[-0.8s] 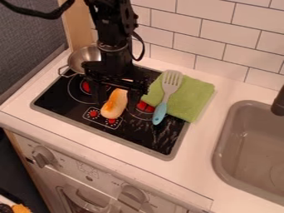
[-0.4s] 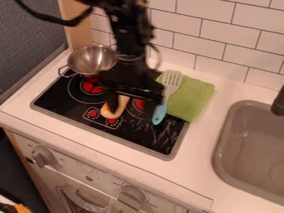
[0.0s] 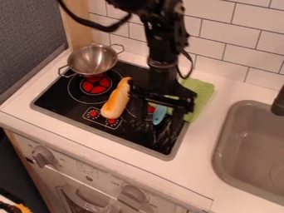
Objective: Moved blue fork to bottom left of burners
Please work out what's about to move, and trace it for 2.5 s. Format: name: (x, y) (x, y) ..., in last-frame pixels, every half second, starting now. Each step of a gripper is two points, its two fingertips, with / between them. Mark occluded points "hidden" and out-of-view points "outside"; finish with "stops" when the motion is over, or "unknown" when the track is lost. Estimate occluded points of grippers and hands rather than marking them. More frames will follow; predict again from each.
blue-handled grey spatula: (167, 94) (169, 96) (134, 94) (90, 90) (47, 87) (41, 91)
black robot gripper: (140, 121)/(175, 129) (147, 125)/(175, 132) (112, 124)/(135, 129) (66, 121)/(84, 126) (21, 118)/(34, 122) (16, 121)/(28, 125)

